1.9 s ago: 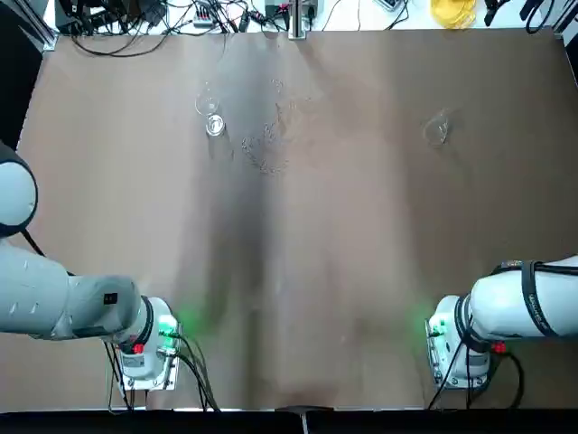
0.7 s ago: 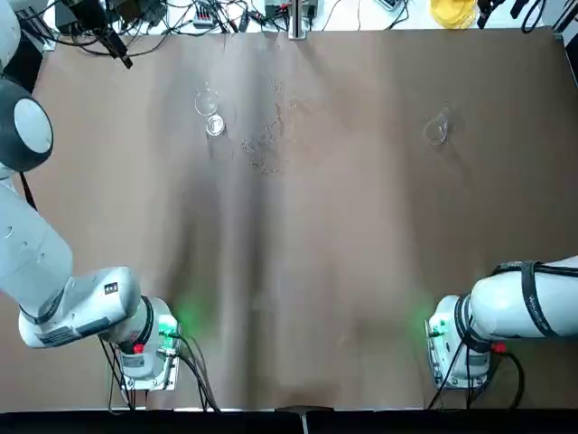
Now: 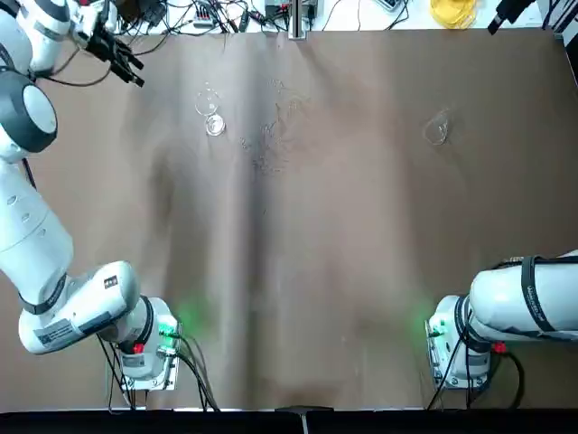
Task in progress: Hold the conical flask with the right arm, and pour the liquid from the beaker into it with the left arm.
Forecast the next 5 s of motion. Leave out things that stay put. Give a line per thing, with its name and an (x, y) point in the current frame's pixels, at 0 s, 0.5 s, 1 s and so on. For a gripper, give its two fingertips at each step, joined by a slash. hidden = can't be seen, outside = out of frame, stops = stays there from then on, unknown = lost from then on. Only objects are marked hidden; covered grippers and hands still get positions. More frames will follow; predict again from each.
left gripper: (143, 67)/(143, 85) (169, 78)/(169, 99) (195, 88)/(195, 112) (205, 99)/(204, 124) (204, 111)/(202, 135) (205, 110)/(204, 134) (208, 103)/(207, 127) (210, 96)/(210, 121) (207, 85)/(208, 109) (206, 89)/(208, 112) (211, 102)/(212, 126)
right gripper: (489, 28)/(492, 34) (487, 45)/(490, 56) (484, 63)/(488, 79) (475, 87)/(485, 108) (465, 97)/(475, 120) (457, 100)/(466, 123) (451, 102)/(457, 123) (444, 105)/(449, 124) (441, 110)/(445, 124) (438, 108)/(441, 121) (431, 102)/(434, 115)

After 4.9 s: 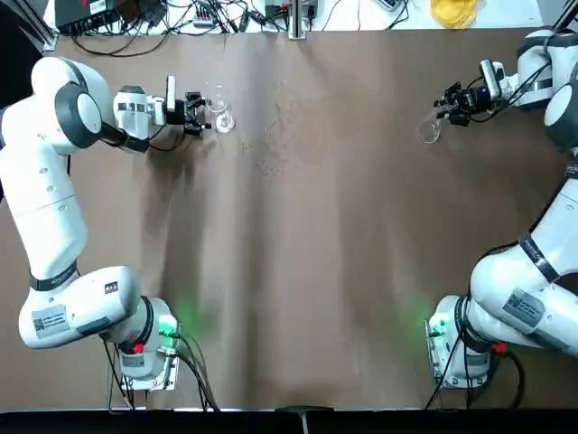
clear beaker: (220, 109) (220, 109) (222, 109) (225, 108) (225, 107) (227, 107) (226, 86) (235, 80) (250, 85) (266, 91) (280, 99)
clear conical flask: (432, 125) (421, 118) (404, 113) (381, 112) (360, 112) (336, 113) (325, 116) (319, 119) (316, 123) (315, 126) (315, 128)
left gripper: (210, 102)/(211, 126) (214, 102)/(215, 126) (219, 99)/(220, 124) (224, 96)/(225, 121) (225, 97)/(226, 122) (227, 96)/(228, 122) (227, 75)/(227, 101) (236, 68)/(234, 94) (251, 71)/(246, 97) (267, 77)/(259, 102) (278, 89)/(271, 112)
right gripper: (433, 104)/(437, 117) (423, 96)/(426, 109) (406, 90)/(409, 103) (381, 89)/(382, 101) (360, 88)/(360, 100) (336, 87)/(334, 99) (325, 89)/(322, 101) (319, 93)/(316, 104) (315, 96)/(312, 108) (312, 100)/(310, 112) (312, 103)/(310, 115)

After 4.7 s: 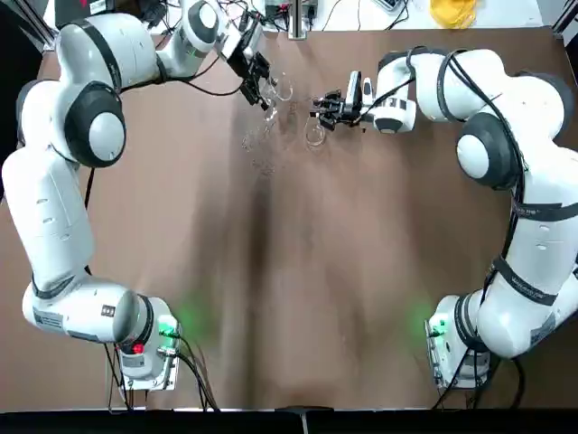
clear beaker: (275, 96) (284, 101) (292, 105) (296, 107) (299, 110) (300, 110) (301, 110) (302, 110) stops
left gripper: (275, 84)/(266, 108) (281, 93)/(275, 114) (289, 97)/(286, 116) (292, 99)/(291, 118) (296, 103)/(296, 120) (298, 104)/(301, 119) (300, 105)/(304, 119) stops

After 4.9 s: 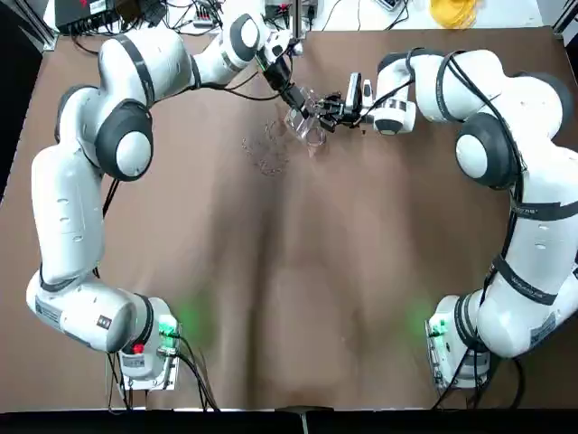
left gripper: (304, 105)/(305, 118) (303, 107)/(308, 117) (302, 109)/(311, 115) (300, 110)/(312, 113) (299, 110)/(313, 111) (297, 111)/(314, 109) (296, 112)/(315, 109) (297, 111)/(316, 107) (297, 110)/(317, 105) stops

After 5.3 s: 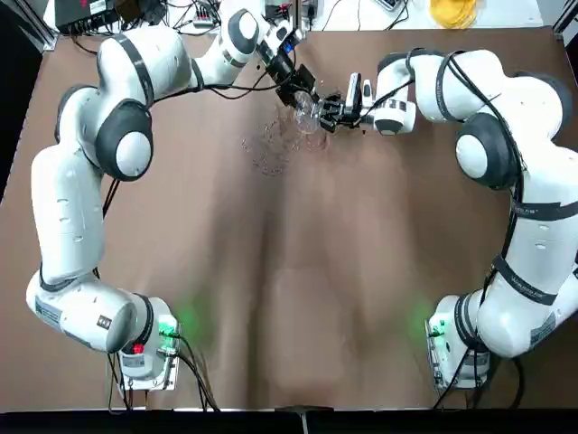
clear beaker: (307, 114) (307, 113) (300, 105) (283, 88) (253, 76) (219, 83) (205, 94) (201, 101) (197, 108) (195, 112) (195, 115)
clear conical flask: (315, 128) (315, 128) (315, 128) (315, 128) (318, 126) (331, 117) (359, 113) (394, 117) (429, 121) (442, 124) (442, 125)
left gripper: (299, 108)/(319, 101) (299, 108)/(319, 100) (293, 99)/(309, 96) (277, 80)/(285, 86) (251, 70)/(248, 81) (222, 75)/(214, 93) (208, 84)/(201, 107) (204, 90)/(198, 115) (200, 96)/(195, 123) (197, 100)/(193, 128) (192, 107)/(187, 132)
right gripper: (312, 104)/(310, 116) (312, 104)/(310, 116) (312, 104)/(310, 116) (312, 104)/(310, 116) (316, 101)/(312, 114) (329, 92)/(326, 104) (358, 89)/(355, 101) (395, 94)/(393, 106) (432, 100)/(431, 112) (446, 102)/(446, 117) (451, 99)/(450, 122)

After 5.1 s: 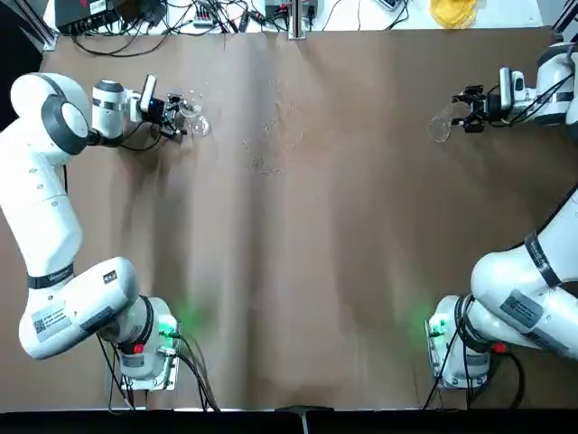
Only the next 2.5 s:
left gripper: (191, 108)/(186, 133) (169, 94)/(164, 117) (153, 69)/(150, 86) (158, 49)/(149, 55) (162, 45)/(139, 41) (151, 46)/(121, 42)
right gripper: (452, 99)/(452, 122) (472, 85)/(473, 105) (472, 61)/(475, 76) (454, 44)/(457, 54) (442, 35)/(450, 37) (440, 23)/(462, 17)

